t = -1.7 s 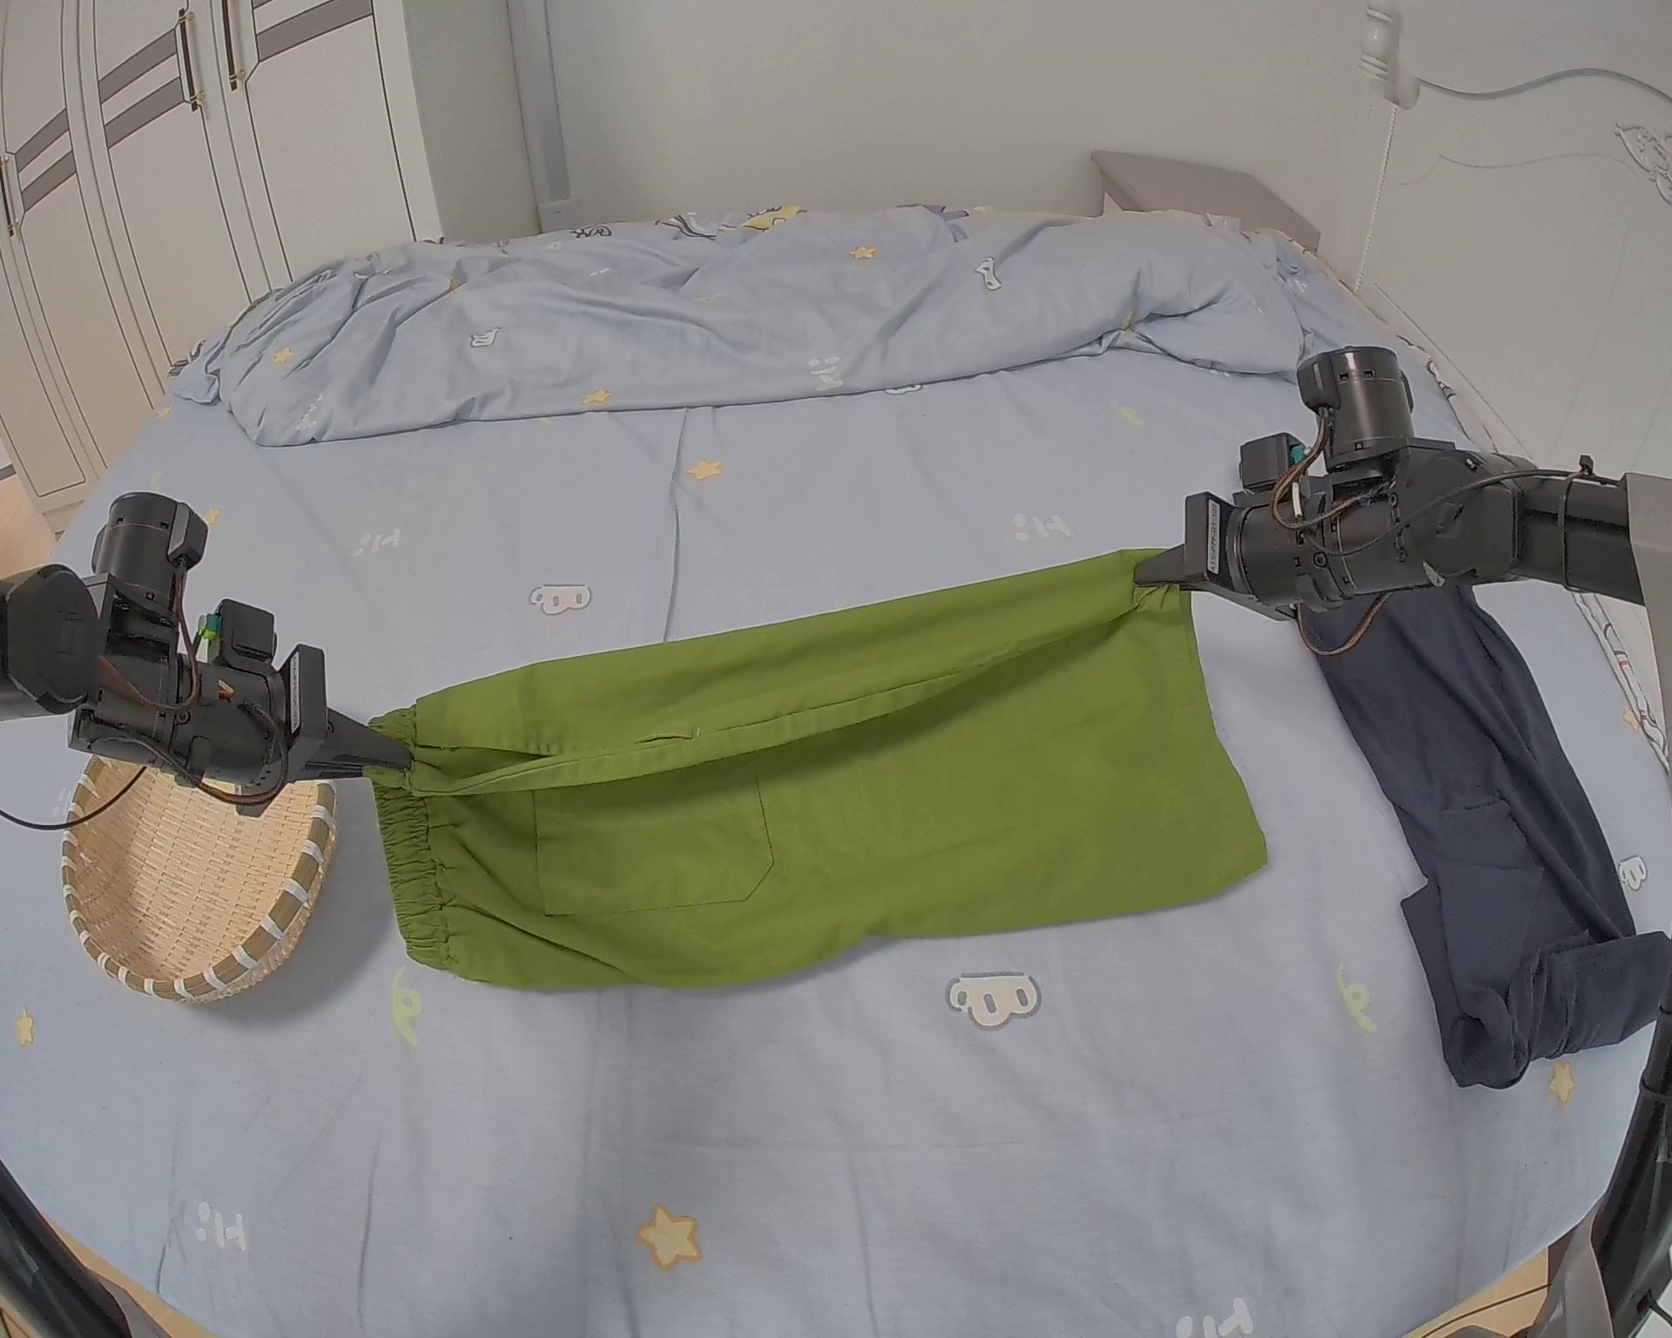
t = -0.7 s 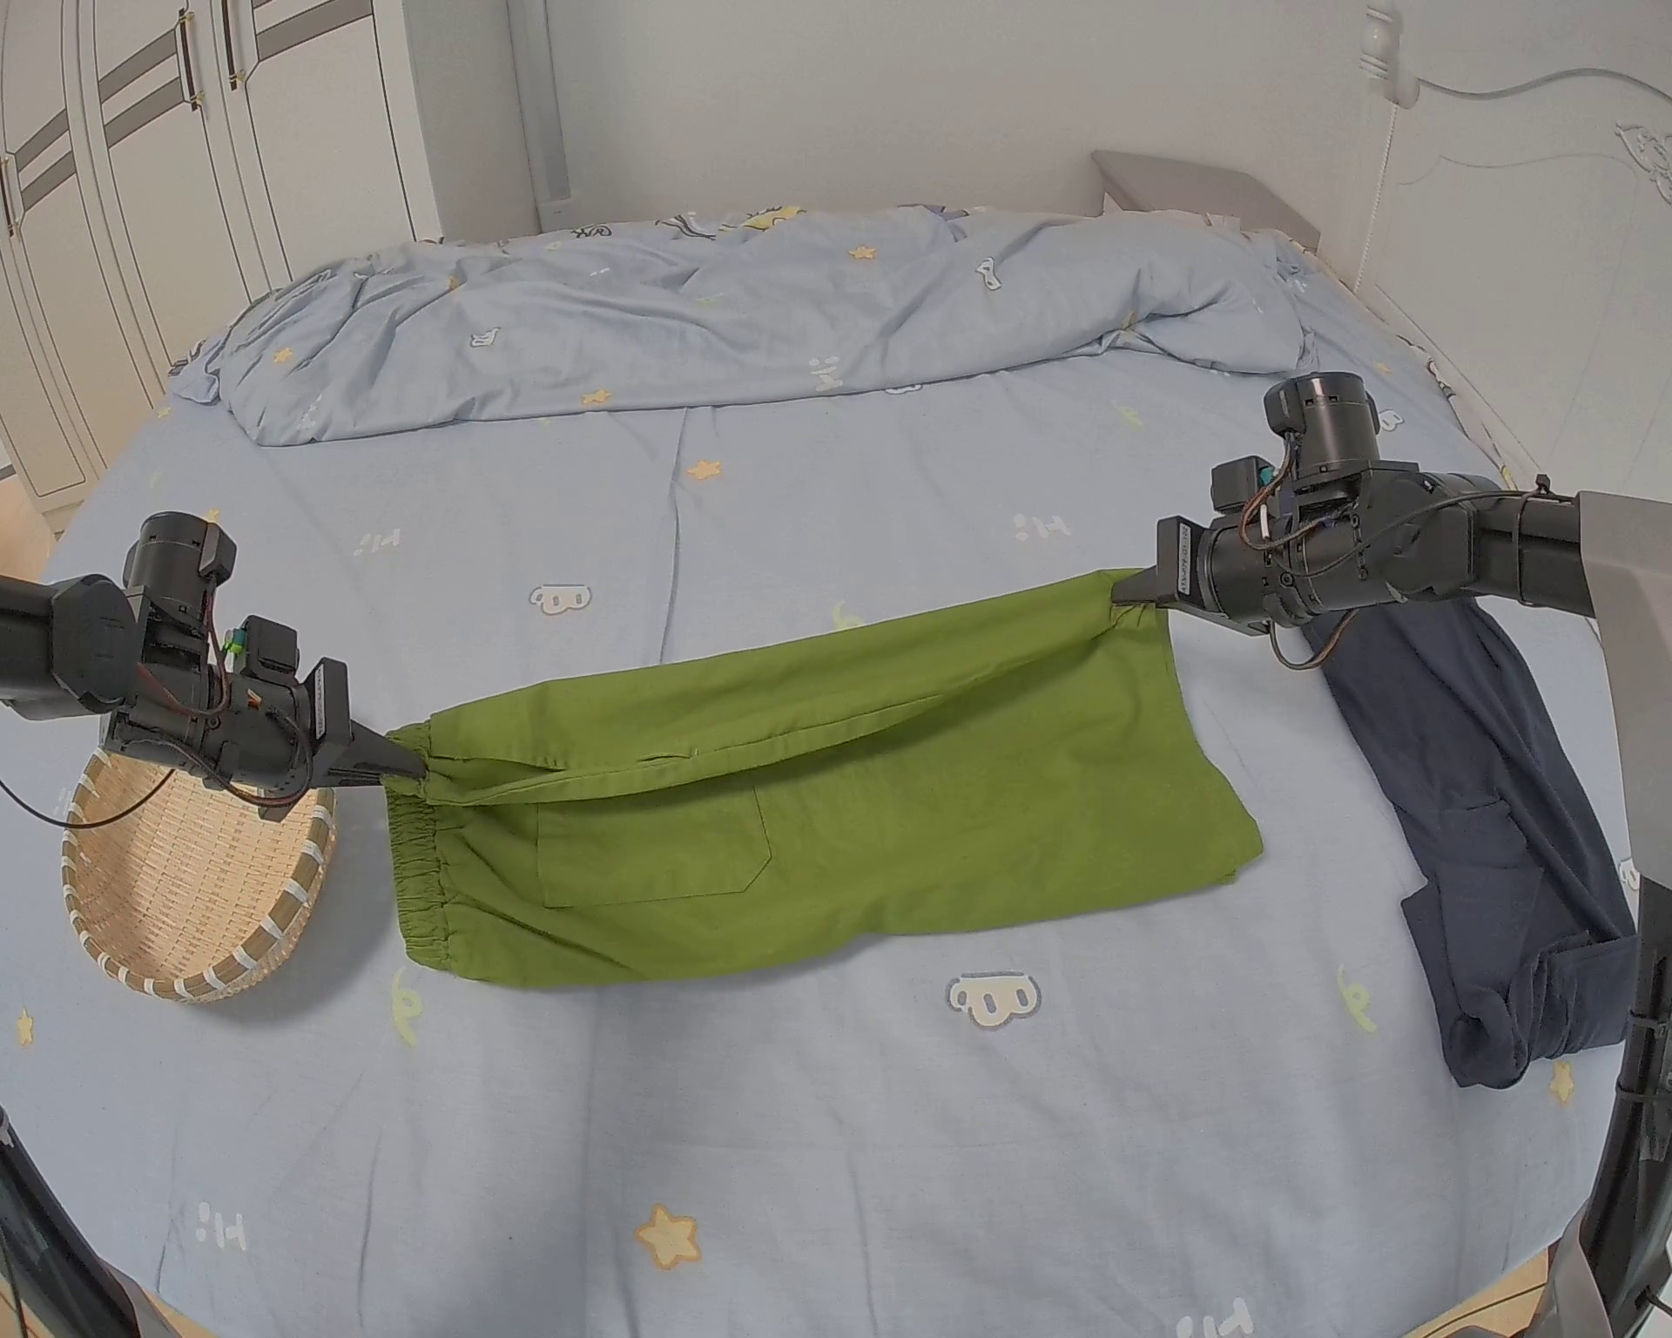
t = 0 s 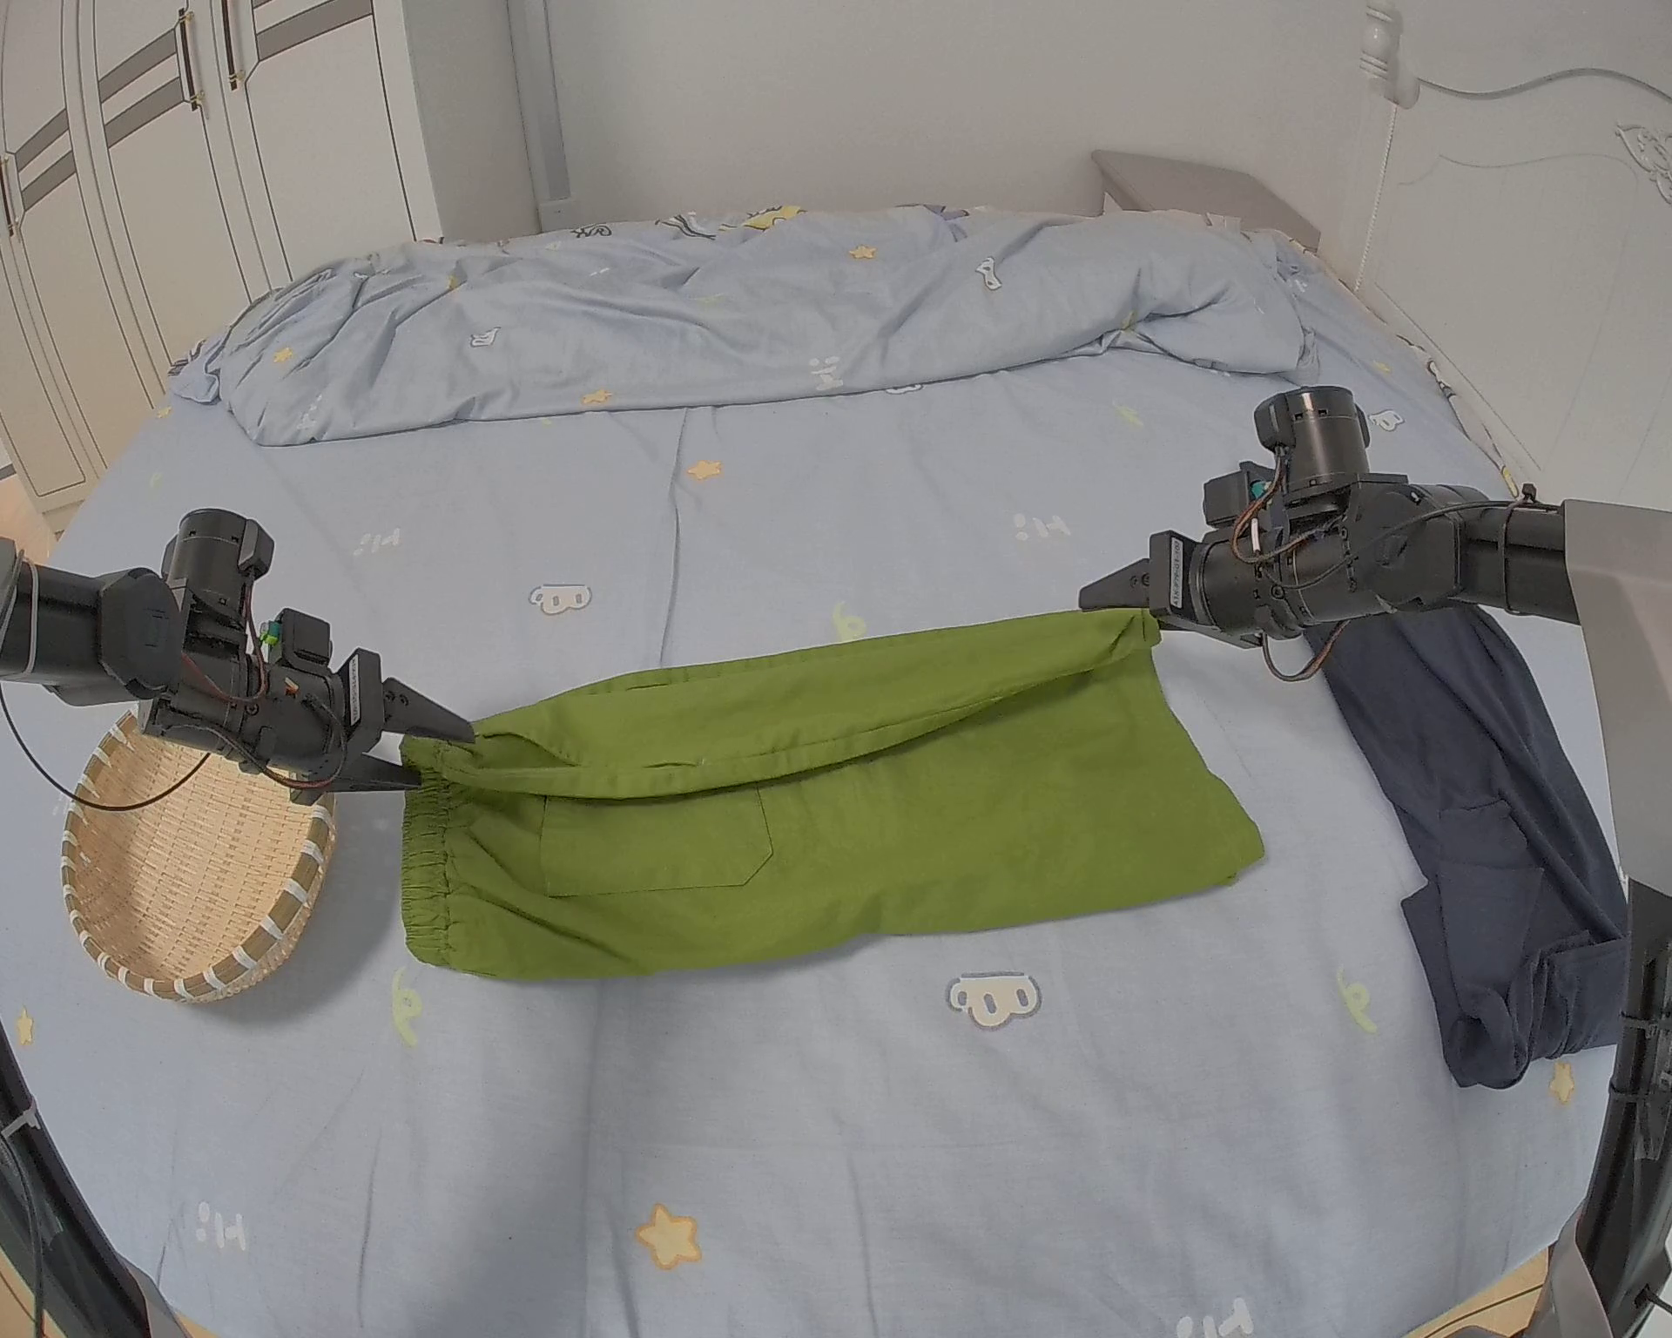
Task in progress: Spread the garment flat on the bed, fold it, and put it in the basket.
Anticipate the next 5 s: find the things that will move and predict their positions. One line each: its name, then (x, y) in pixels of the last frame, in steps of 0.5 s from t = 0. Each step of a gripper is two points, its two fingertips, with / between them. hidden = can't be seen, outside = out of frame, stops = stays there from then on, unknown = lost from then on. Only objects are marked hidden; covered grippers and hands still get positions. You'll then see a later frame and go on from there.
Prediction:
green shorts: (818, 805) (818, 805) (813, 786) (810, 771) stops
robot's left gripper: (418, 767)/(470, 725) (450, 771)/(528, 701) (460, 682)/(524, 591) (469, 695)/(531, 605) (423, 732)/(493, 645) (417, 799)/(493, 736) (441, 828)/(518, 769) (470, 820)/(546, 762) (504, 796)/(517, 786) stops
robot's right gripper: (1083, 600)/(1143, 619) (1078, 605)/(1167, 635) (1093, 588)/(1182, 620) (1127, 593)/(1216, 630) (1173, 618)/(1256, 673) (1195, 624)/(1275, 682) (1194, 625)/(1274, 683) (1192, 635)/(1272, 693) (1180, 686)/(1260, 738) (1139, 758)/(1222, 802) (1137, 790)/(1196, 818)

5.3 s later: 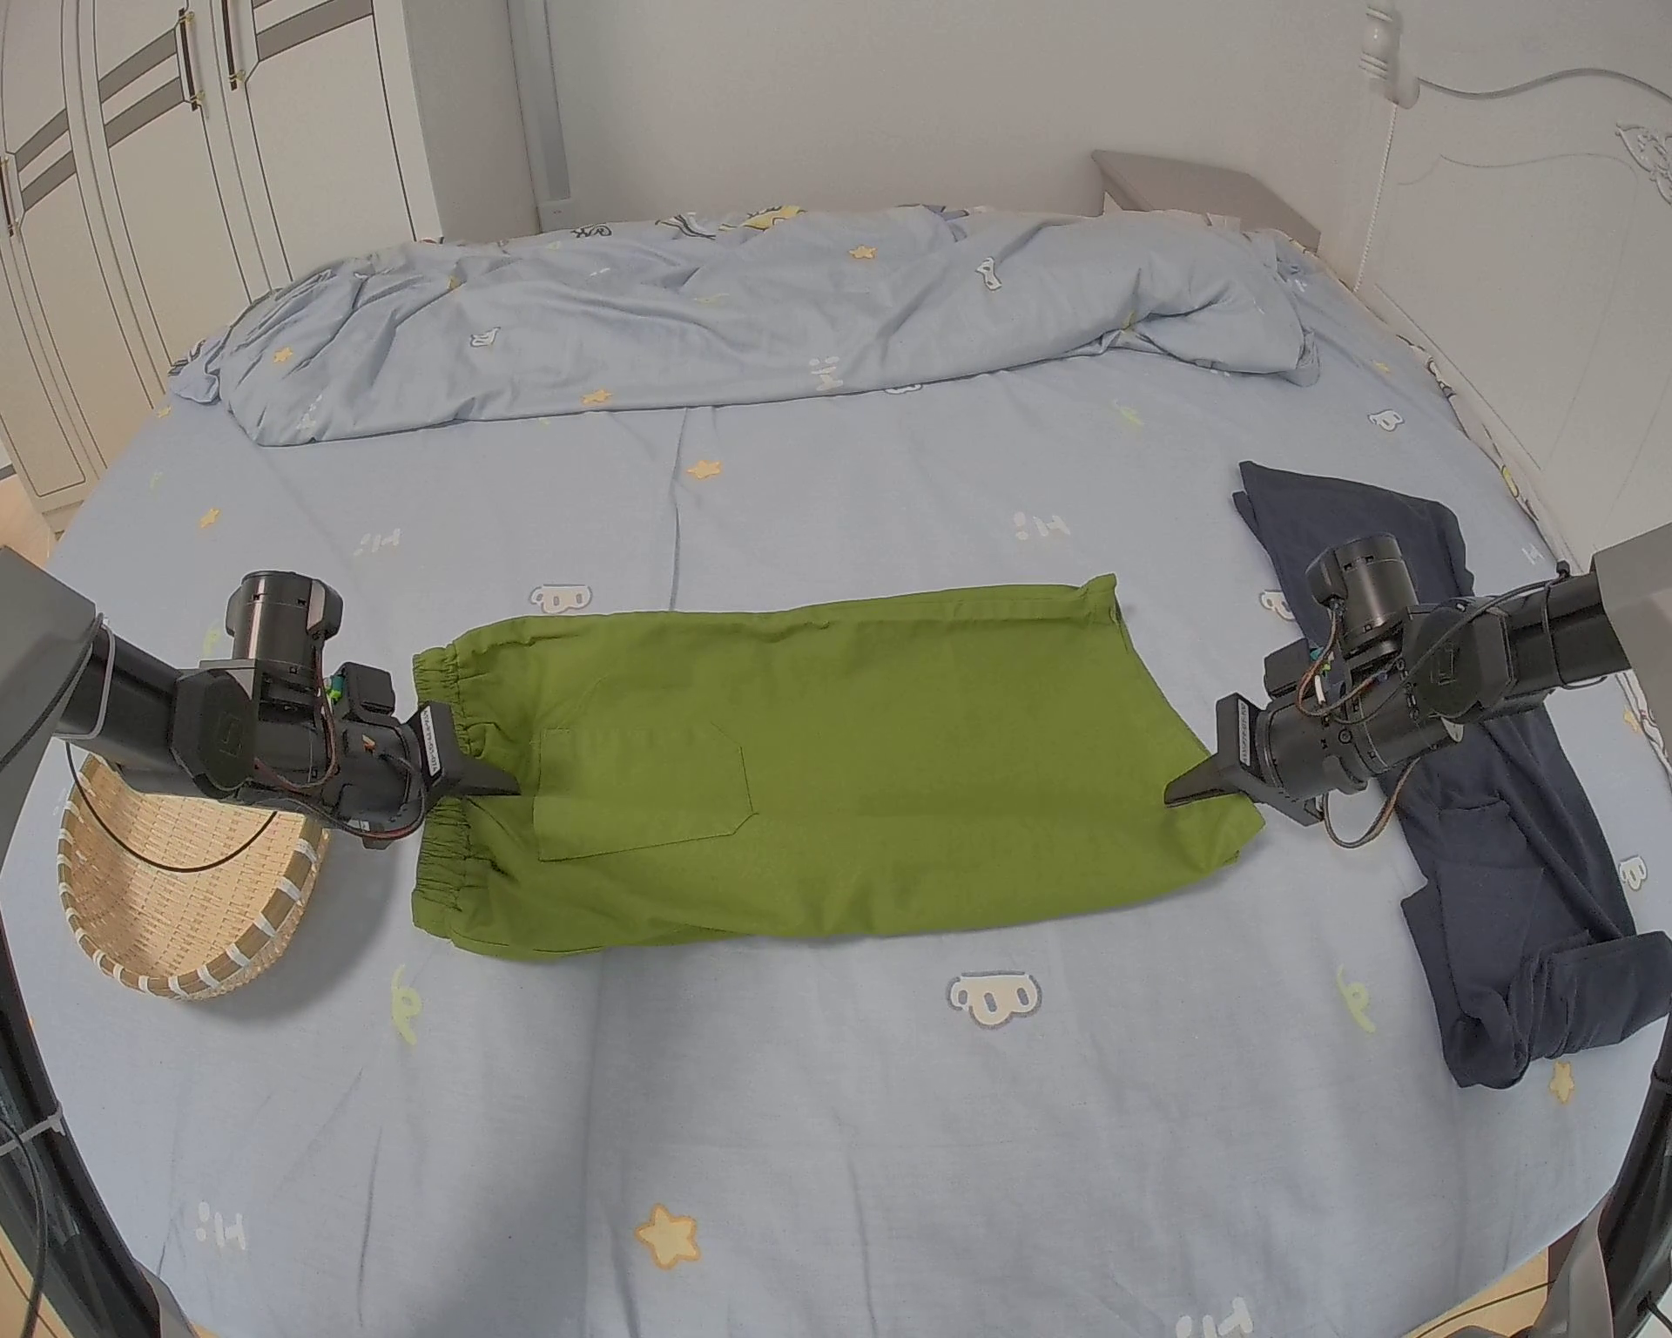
green shorts: (810, 768) (836, 886) (861, 1003) (849, 1101) (837, 1109) (770, 1094) (798, 1077) (842, 1059) (918, 1066) (971, 1093) (982, 1116)
robot's left gripper: (499, 785)/(512, 775) (486, 805)/(499, 795) (462, 990)/(477, 984) (457, 1101)/(472, 1098) (446, 1080)/(462, 1079) (362, 1038)/(376, 1034) (371, 954)/(390, 949) (596, 915)/(629, 910) (911, 958)/(953, 952) (1021, 996)/(1062, 989) (1081, 1032)/(1311, 964)
robot's right gripper: (1175, 795)/(1183, 799) (1213, 821)/(1221, 825) (1296, 1016)/(1304, 1018) (1339, 1134)/(1354, 1133) (1308, 1025)/(1388, 1033) (1315, 839)/(1392, 871) stops

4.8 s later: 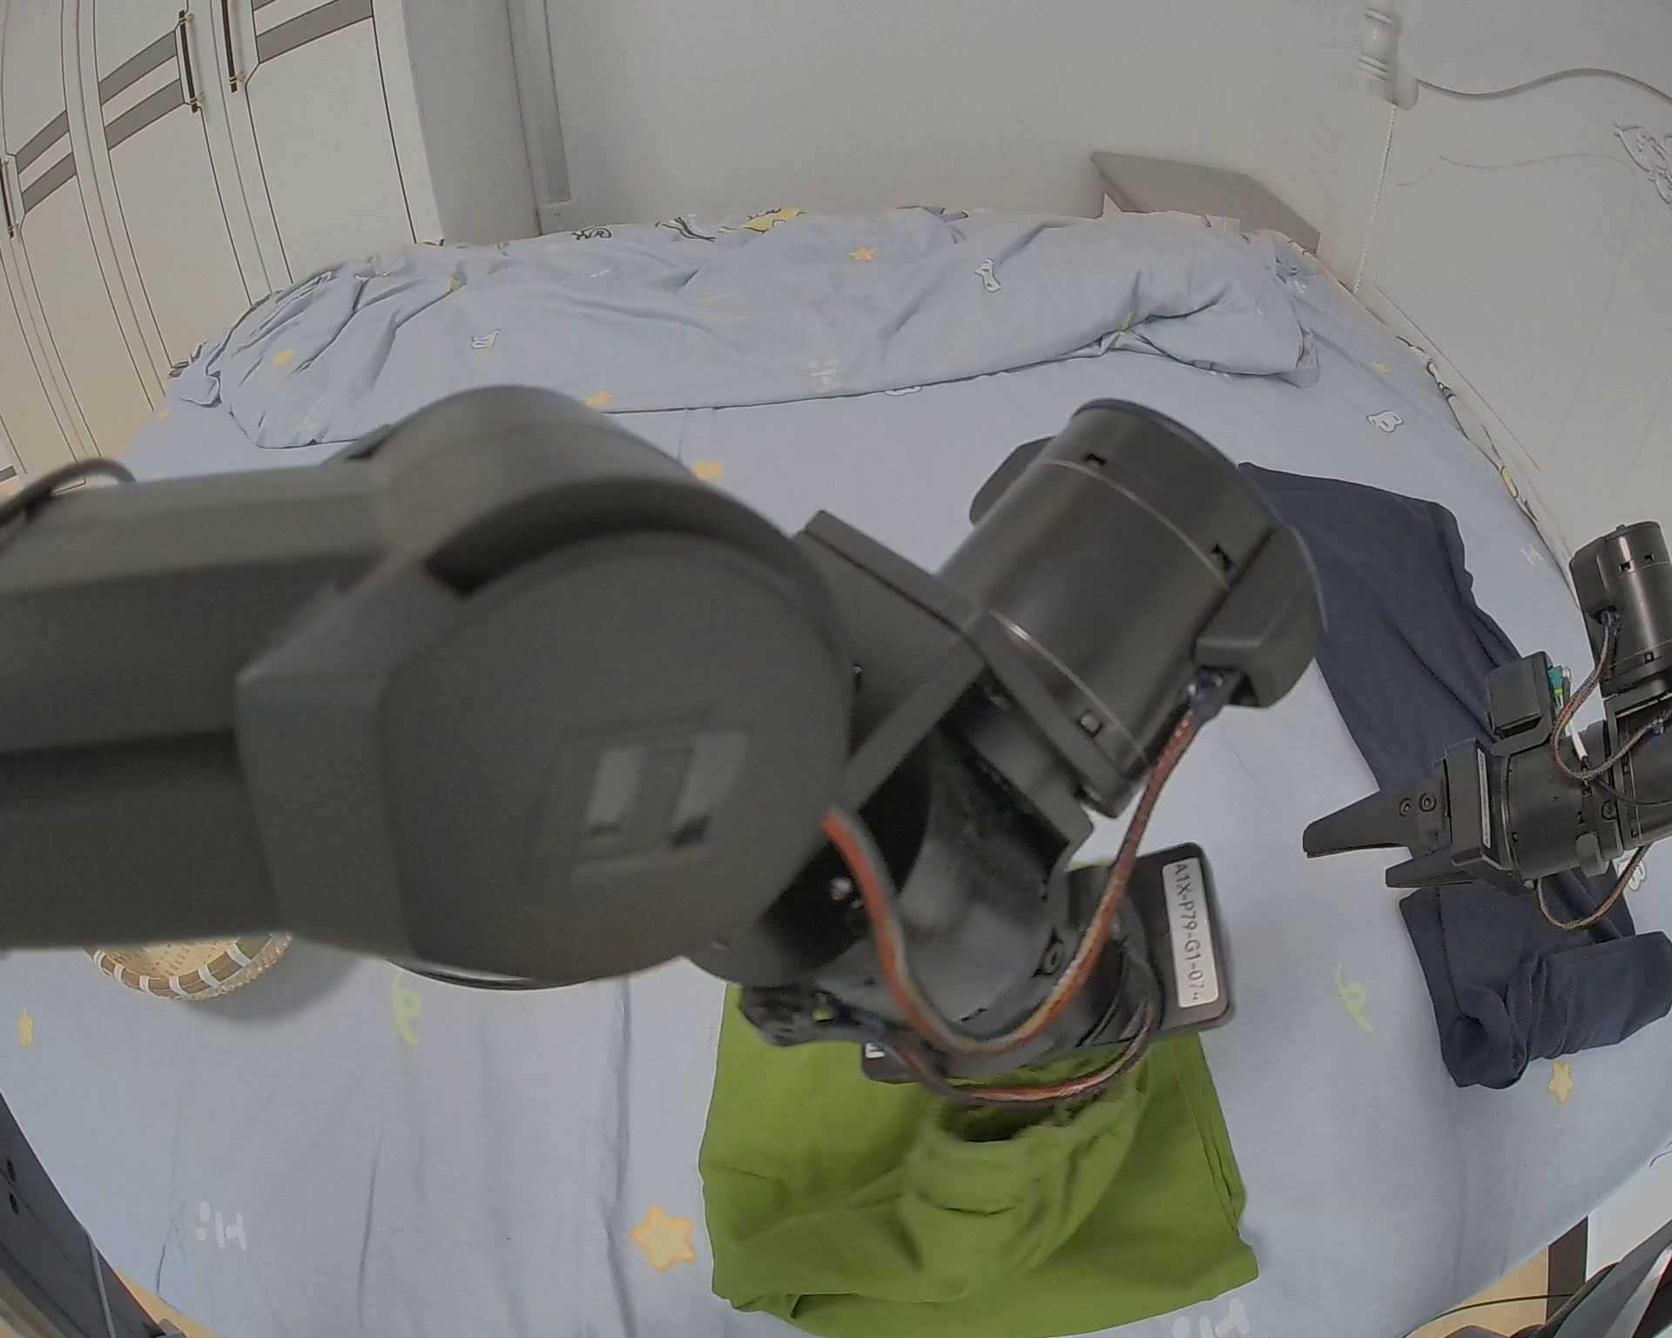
green shorts: (977, 1111) (987, 1121) (987, 1121) (988, 1121) (991, 1121) (993, 1121) (994, 1118) (973, 1092) (933, 1059) (820, 1017) (649, 960)
robot's left gripper: (1031, 1013)/(1219, 972) (1021, 1018)/(1241, 946) (750, 968)/(908, 920) (687, 1020)/(798, 1009) (742, 1085)/(849, 1082) (803, 1122)/(909, 1134) (857, 1118)/(959, 1136) (899, 1118)/(914, 1119) (881, 1000)/(894, 995) (752, 1009)/(766, 1008) (595, 893)/(607, 893)
robot's right gripper: (1311, 843)/(1391, 875) (1306, 846)/(1387, 879) (1182, 971)/(1276, 983) (1037, 1228)/(1138, 1208) (1066, 1275)/(1159, 1257) (1068, 1257)/(1159, 1247) (1078, 1241)/(1162, 1238) (1079, 1241)/(1163, 1238) (1129, 1014)/(1207, 1051) (1202, 886)/(1266, 945) (1210, 881)/(1273, 940)

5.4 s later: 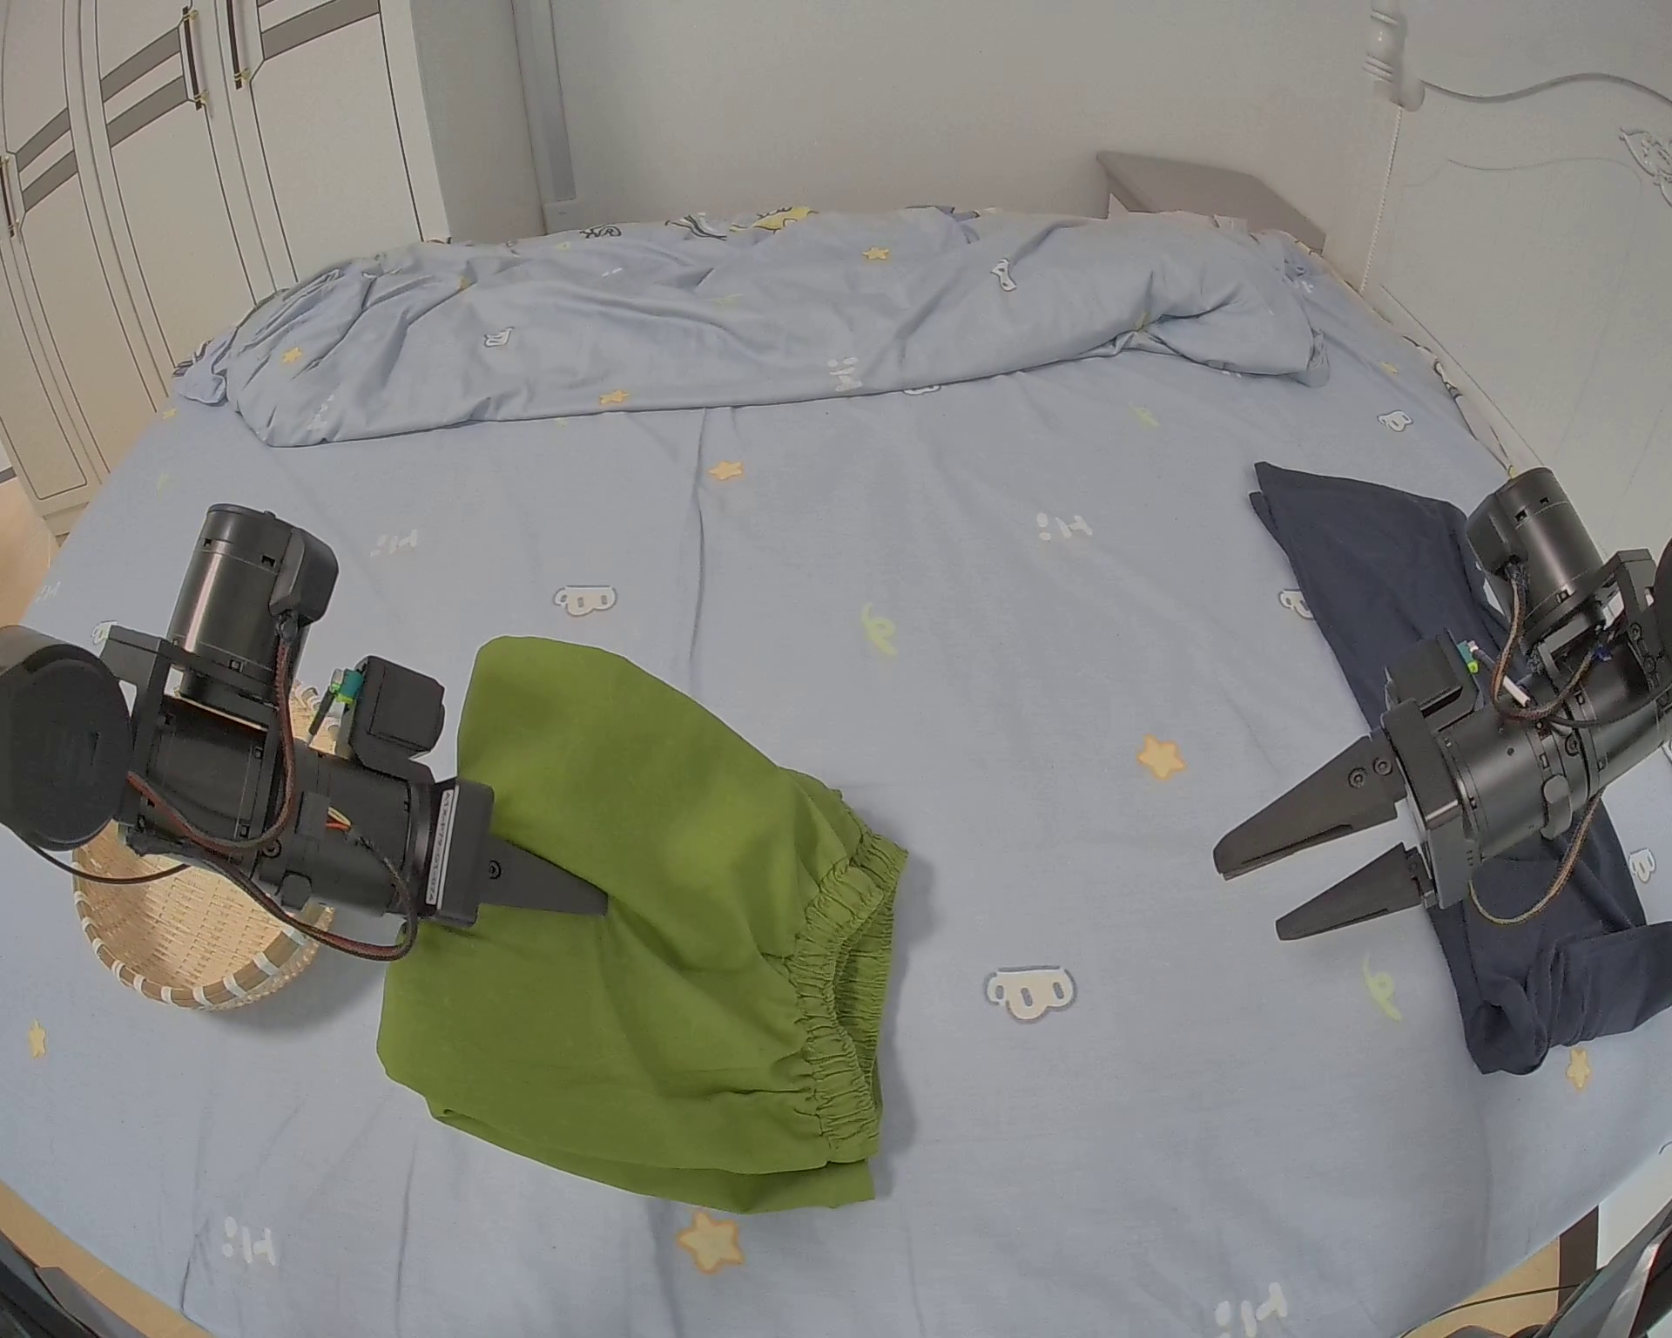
green shorts: (635, 941) (645, 949) (687, 930) (617, 761) (479, 663) (410, 705) (398, 787) (399, 819) (401, 838) stops
robot's left gripper: (591, 883)/(603, 883) (605, 897)/(618, 898) (656, 886)/(668, 892) (568, 714)/(580, 719) (395, 571)/(405, 573) (308, 598)/(317, 597) (291, 756)/(300, 754) (324, 859)/(335, 858) (247, 811)/(341, 804) (146, 813)/(246, 837) (128, 1020)/(245, 1122)
robot's right gripper: (1223, 864)/(1283, 927) (1234, 851)/(1292, 915) (1250, 826)/(1305, 895) (1257, 818)/(1312, 887) (1257, 820)/(1312, 889) (1270, 813)/(1321, 882) (1287, 804)/(1333, 873) (1293, 804)/(1337, 872) (1294, 803)/(1338, 871) (1348, 890)/(1409, 906) (1574, 1086)/(1608, 1023)

